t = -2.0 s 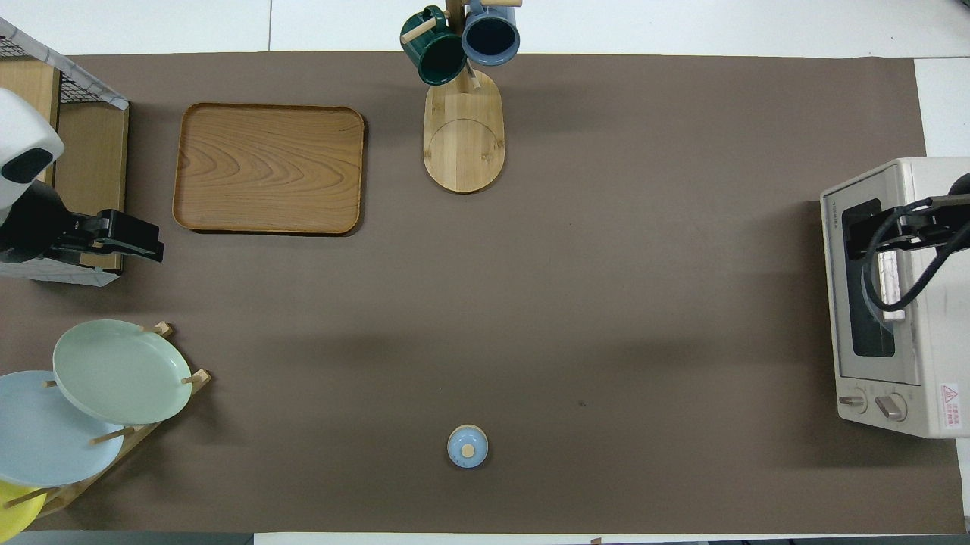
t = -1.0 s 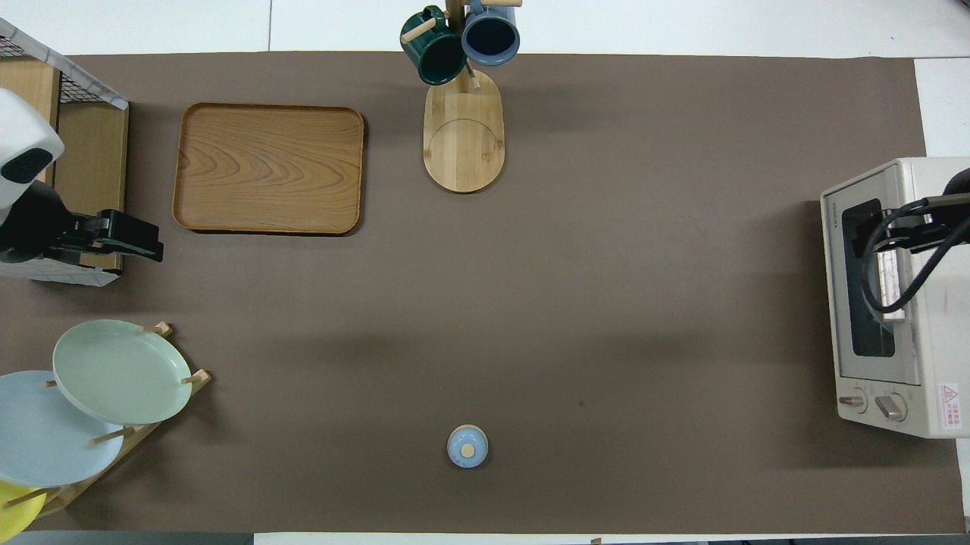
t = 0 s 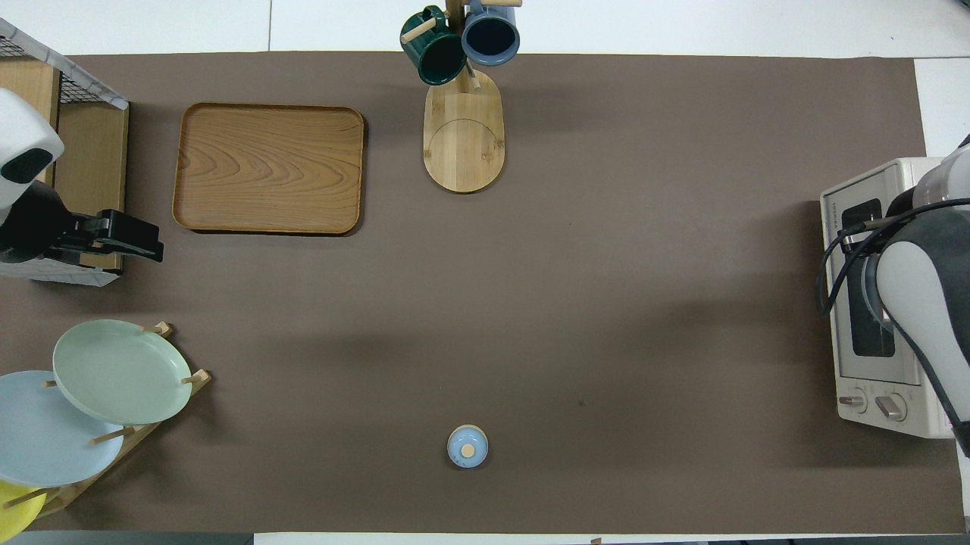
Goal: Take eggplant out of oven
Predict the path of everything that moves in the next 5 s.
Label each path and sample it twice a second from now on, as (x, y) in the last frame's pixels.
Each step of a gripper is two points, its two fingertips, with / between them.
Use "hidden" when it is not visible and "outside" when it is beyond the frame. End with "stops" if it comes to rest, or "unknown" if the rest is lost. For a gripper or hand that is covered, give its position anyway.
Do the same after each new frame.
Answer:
toaster oven door: (870, 276) (869, 276) (851, 277) (815, 280) (792, 284) stops
light blue plate: (900, 285) (900, 285) hidden hidden (900, 285) (900, 285) hidden hidden (864, 262) (804, 260) (680, 268)
robot's right gripper: (873, 254)/(872, 255) (889, 268)/(888, 268) (868, 270)/(868, 270) (782, 275)/(781, 275) (730, 280)/(729, 280) (731, 273)/(721, 274) (771, 260)/(744, 263) (819, 274)/(792, 277) (816, 281)/(806, 283) (763, 271)/(761, 272) (623, 285)/(621, 285)

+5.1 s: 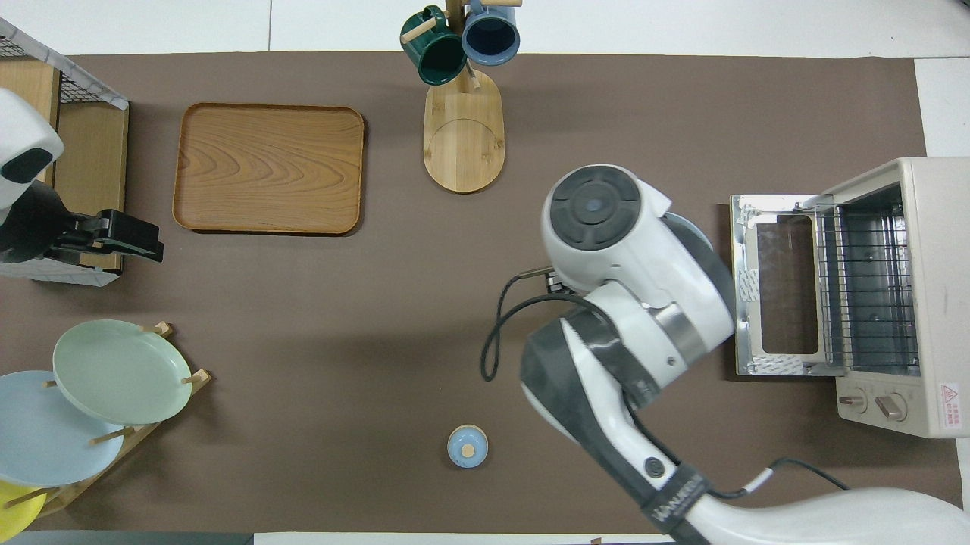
toaster oven door: (787, 285) (787, 285) (787, 285) (787, 285) (787, 285) (787, 285) (787, 285) hidden hidden hidden (870, 276)
light blue plate: (664, 269) (525, 295) (483, 292) stops
dark purple eggplant: hidden (533, 286) (503, 285) hidden (499, 291) stops
robot's left gripper: (154, 250)/(75, 254) (154, 250)/(75, 254) (154, 250)/(75, 254) (154, 250)/(75, 254) (167, 252)/(89, 258) (328, 254)/(262, 266) (484, 283)/(426, 289) (524, 294)/(470, 295) (523, 291)/(474, 291) (521, 291)/(480, 290) (509, 291)/(493, 291)
robot's right gripper: (605, 286)/(603, 286) (467, 300)/(466, 300) (433, 301)/(432, 301) (460, 282)/(433, 282) (581, 245)/(552, 249) (679, 282)/(679, 282) (712, 283)/(711, 283) (731, 281)/(730, 281) (746, 277)/(746, 277) (854, 257)/(853, 258) (890, 261)/(875, 264)

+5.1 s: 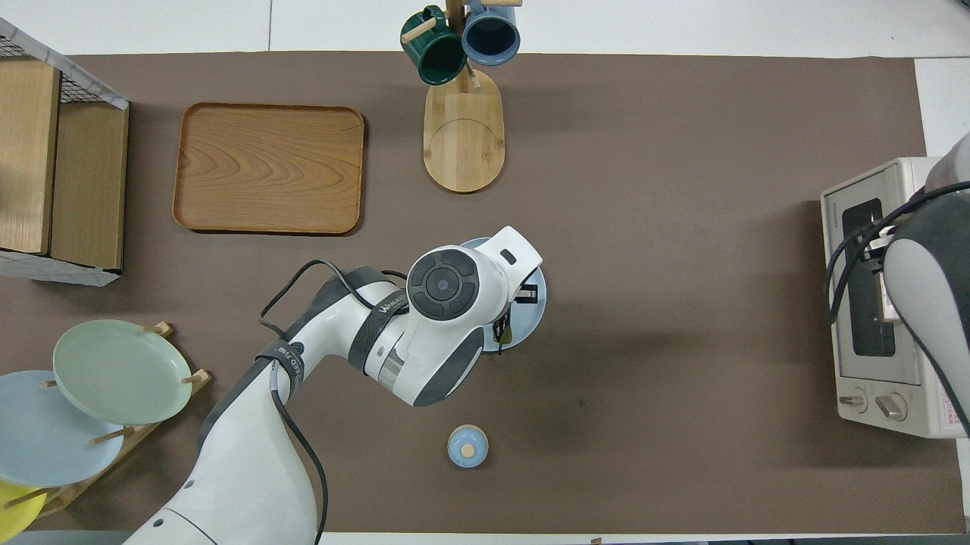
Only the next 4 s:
dark purple eggplant: (500, 291) (473, 268) (380, 214) (282, 172) (265, 164) stops
robot's left gripper: (509, 291)/(492, 290) (492, 273)/(475, 273) (392, 203)/(374, 207) (265, 163)/(249, 168) (268, 163)/(251, 166) (260, 146)/(207, 154) (185, 174)/(116, 183) (178, 257)/(104, 264) (190, 271)/(113, 277)
robot's right gripper: (906, 259)/(883, 264) (886, 254)/(823, 263) (901, 265)/(821, 274) (891, 267)/(810, 274) (934, 269)/(852, 269) stops

